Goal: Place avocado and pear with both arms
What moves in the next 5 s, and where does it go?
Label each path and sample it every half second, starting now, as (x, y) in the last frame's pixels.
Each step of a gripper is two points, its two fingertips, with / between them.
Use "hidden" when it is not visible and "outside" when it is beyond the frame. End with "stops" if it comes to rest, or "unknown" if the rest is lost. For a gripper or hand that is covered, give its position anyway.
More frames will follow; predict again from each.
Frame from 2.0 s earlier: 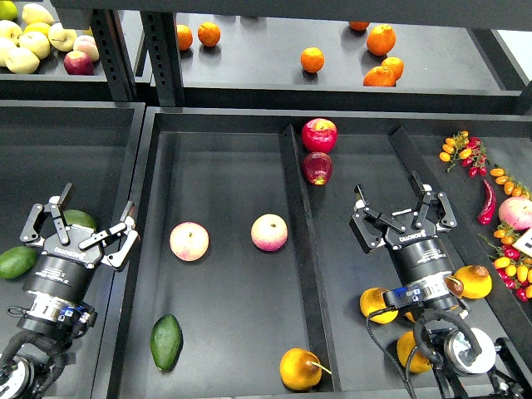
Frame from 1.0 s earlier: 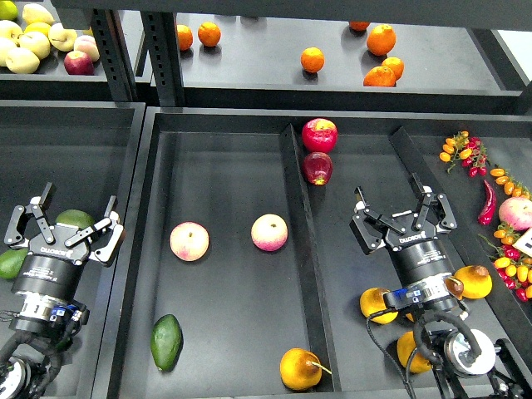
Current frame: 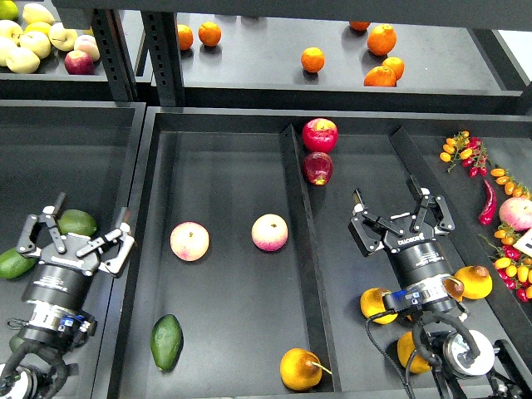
robot's left gripper: (94, 197)/(147, 214) (187, 145)/(213, 200) (233, 215)/(216, 267) (219, 277)/(177, 307) (229, 323)/(179, 330) (210, 347)/(160, 350) (193, 333)/(145, 340) (187, 338)/(139, 346) (181, 332)/(135, 341) (177, 334)/(137, 343) (176, 338)/(141, 346)

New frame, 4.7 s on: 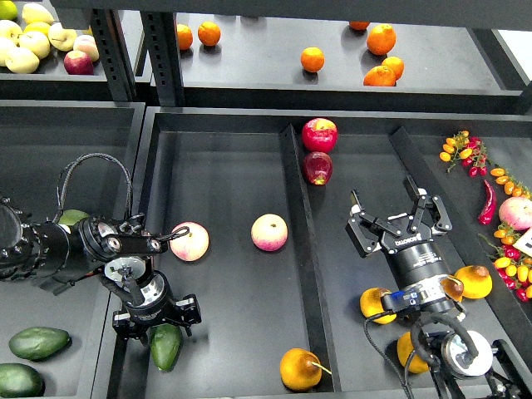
dark green avocado: (166, 342) (172, 340) (182, 326) (185, 291) (159, 268) (91, 274) (41, 285) (49, 294) (56, 303) stops
robot's left gripper: (177, 335)/(139, 343) (179, 337)/(148, 345) (181, 330)/(158, 337) (190, 286)/(170, 292) (155, 255)/(135, 261) (72, 252)/(50, 260) (40, 280)/(17, 290) (48, 292)/(25, 303) (60, 298)/(34, 311) (65, 296)/(23, 318) (61, 266)/(19, 295)
robot's right gripper: (405, 185)/(358, 196) (406, 185)/(358, 195) (406, 185)/(358, 195) (406, 185)/(358, 196) (406, 185)/(358, 195) (429, 129)/(377, 138) (425, 109)/(373, 119) (423, 110)/(371, 120) (418, 112)/(366, 122) (409, 117)/(358, 129) (391, 142)/(342, 155)

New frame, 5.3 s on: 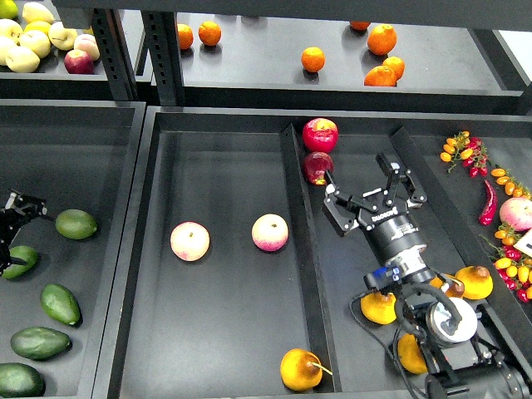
robot's left gripper: (39, 218)/(17, 261) (29, 168)/(52, 211) (49, 157)/(92, 185) (75, 169)/(120, 187) (108, 176)/(153, 195) (108, 180)/(153, 200) (109, 180)/(155, 202) (111, 184)/(157, 206) (112, 187)/(157, 208) stops
robot's right gripper: (376, 168)/(330, 182) (374, 188)/(329, 201) (355, 208)/(317, 237) (366, 225)/(344, 270) (347, 233)/(344, 283) (315, 280)/(322, 329) (313, 308)/(323, 357) (311, 331)/(324, 379) (312, 331)/(322, 372) (307, 341)/(315, 377) (309, 347)/(315, 372)

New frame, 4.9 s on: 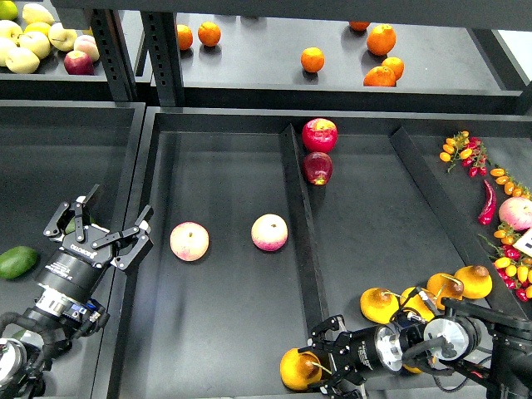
yellow pear with stem: (301, 369) (299, 368) (294, 360) (291, 319) (319, 318) (355, 332) (374, 347) stops
robot's left gripper: (111, 189)/(157, 211) (111, 191)/(156, 213) (111, 192)/(156, 214) (113, 193)/(158, 215) (122, 196)/(166, 219) (129, 198)/(173, 222) (132, 199)/(175, 223) (131, 200)/(174, 224) (133, 202)/(176, 226) (124, 202)/(167, 225) (76, 169)/(124, 188)
robot's right gripper: (309, 346)/(315, 373) (310, 351)/(314, 369) (306, 349)/(309, 366) (302, 301)/(302, 317) (350, 289)/(350, 306) (380, 315)/(381, 334) (391, 332)/(392, 354) (392, 321)/(397, 364) (364, 256)/(357, 301) (320, 156)/(287, 189) (408, 126)/(364, 144)

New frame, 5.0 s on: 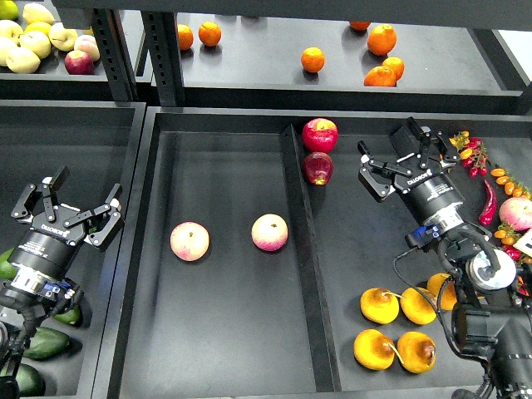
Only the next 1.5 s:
robot's left gripper: (77, 169)/(125, 188) (104, 175)/(150, 200) (115, 192)/(159, 215) (120, 174)/(166, 200)
robot's right gripper: (409, 126)/(365, 144) (401, 134)/(356, 145) (386, 221)/(343, 227) (350, 195)/(306, 206)

